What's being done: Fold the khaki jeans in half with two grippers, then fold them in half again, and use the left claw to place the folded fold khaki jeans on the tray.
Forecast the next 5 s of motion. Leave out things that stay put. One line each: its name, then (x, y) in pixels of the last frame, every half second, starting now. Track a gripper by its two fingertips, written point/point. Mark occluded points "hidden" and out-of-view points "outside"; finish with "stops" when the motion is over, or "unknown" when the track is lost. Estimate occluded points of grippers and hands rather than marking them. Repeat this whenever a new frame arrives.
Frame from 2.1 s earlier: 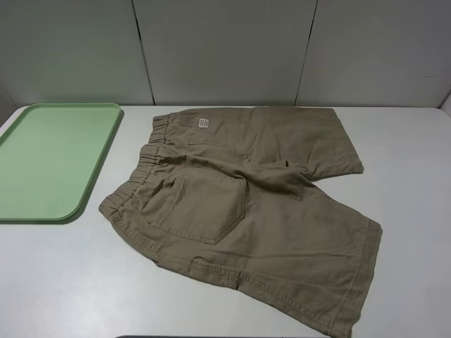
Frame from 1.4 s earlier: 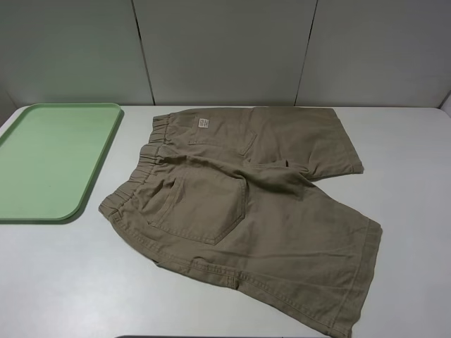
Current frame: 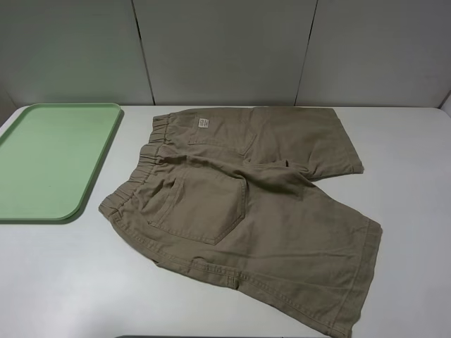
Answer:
left gripper: outside outside outside (91, 246)/(108, 189) (103, 249)/(118, 199) (102, 251)/(120, 202) (103, 250)/(120, 203) (108, 244)/(120, 207) (114, 232)/(121, 214) (118, 222)/(121, 217) (108, 220)/(111, 215)
right gripper: outside (411, 263)/(414, 231) (369, 311)/(383, 257) (341, 337)/(364, 273) (333, 337)/(359, 278) (323, 337)/(352, 282) (313, 337)/(340, 292) (306, 336)/(332, 293) (301, 328)/(322, 300) (305, 315)/(311, 306) (311, 300)/(316, 295)

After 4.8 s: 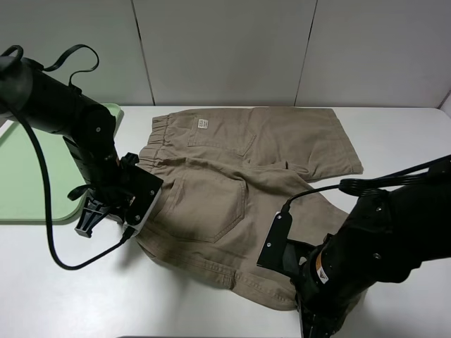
khaki jeans: (253, 202) (243, 203) (233, 204) (225, 196) (225, 175) (221, 159) (218, 160) (216, 157) (220, 153) (220, 156) (218, 163)
left gripper: (118, 222)/(121, 217) (97, 219)/(100, 213) (76, 215)/(80, 210) (55, 232)/(59, 226) (62, 189)/(67, 183) (94, 157)/(97, 151) (104, 149)/(107, 144) (105, 145)/(108, 140) (106, 143)/(109, 138) (104, 146)/(111, 138) (100, 152)/(112, 138)
right gripper: (304, 306)/(309, 301) (318, 293)/(322, 287) (331, 280)/(335, 273) (353, 198)/(357, 192) (321, 122)/(325, 117) (285, 96)/(290, 91) (275, 109)/(279, 104) (279, 108)/(283, 103) (290, 102)/(294, 97) (289, 106)/(297, 102) (283, 115)/(296, 111)

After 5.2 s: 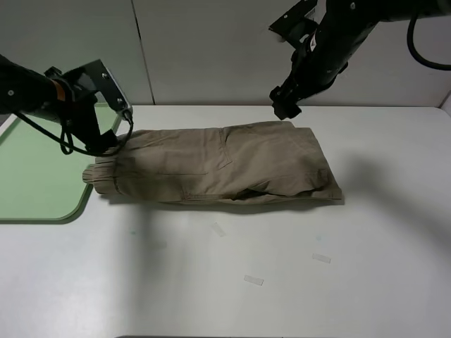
khaki jeans: (217, 165) (217, 165) (217, 165) (217, 165) (217, 165) (217, 165) (217, 165) (217, 165) (222, 165) (244, 162) (301, 147)
left gripper: (98, 154)/(113, 138) (58, 157)/(68, 141) (19, 160)/(24, 145) outside outside outside outside outside outside outside outside
right gripper: (280, 118)/(296, 114) (278, 130)/(307, 122) (276, 142)/(318, 131) (274, 149)/(322, 135) (274, 149)/(322, 136) (276, 157)/(323, 146) (289, 168)/(333, 160) (293, 174)/(326, 166) (300, 175)/(318, 168) (324, 164)/(330, 159) (370, 114)/(376, 111)

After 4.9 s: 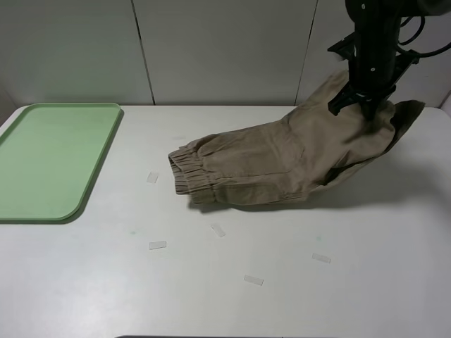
khaki jeans: (296, 150) (325, 132) (301, 142) (277, 153) (271, 154) stops
right gripper: (369, 120)/(374, 116) (375, 89)/(381, 85) (313, 119)/(330, 108) (251, 148)/(279, 131) (232, 156)/(273, 127) (245, 111)/(298, 83) (316, 175)/(366, 154) (373, 206)/(423, 197) outside outside outside

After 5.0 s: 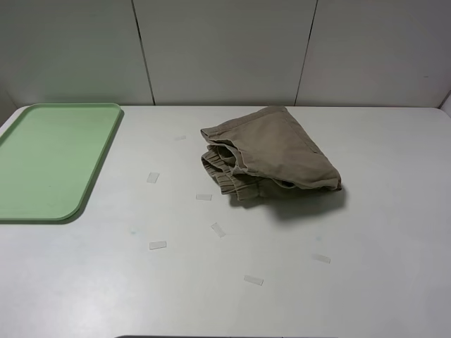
left gripper: outside outside outside outside outside outside outside (134, 132)/(192, 137) (185, 152)/(243, 150) (199, 175)/(254, 162) (214, 181)/(265, 167)

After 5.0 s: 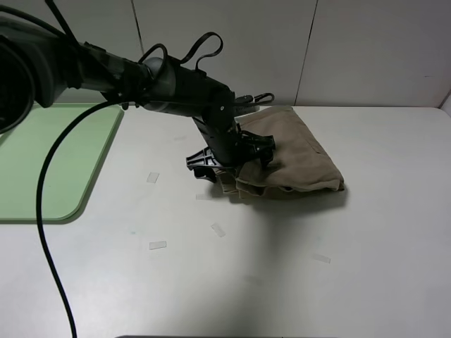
khaki jeans: (278, 154) (286, 151) (290, 151) (266, 157) (237, 161) (186, 153) (122, 140) (81, 132) (60, 134) (52, 140) (46, 146)
left gripper: (215, 182)/(266, 167) (233, 174)/(262, 162) (247, 168)/(256, 163) (226, 162)/(233, 160) (201, 154)/(207, 154) (155, 133)/(160, 134) (95, 117)/(100, 118) (47, 112)/(53, 114) (23, 120)/(29, 121) (11, 126)/(29, 125) (0, 130)/(32, 127)

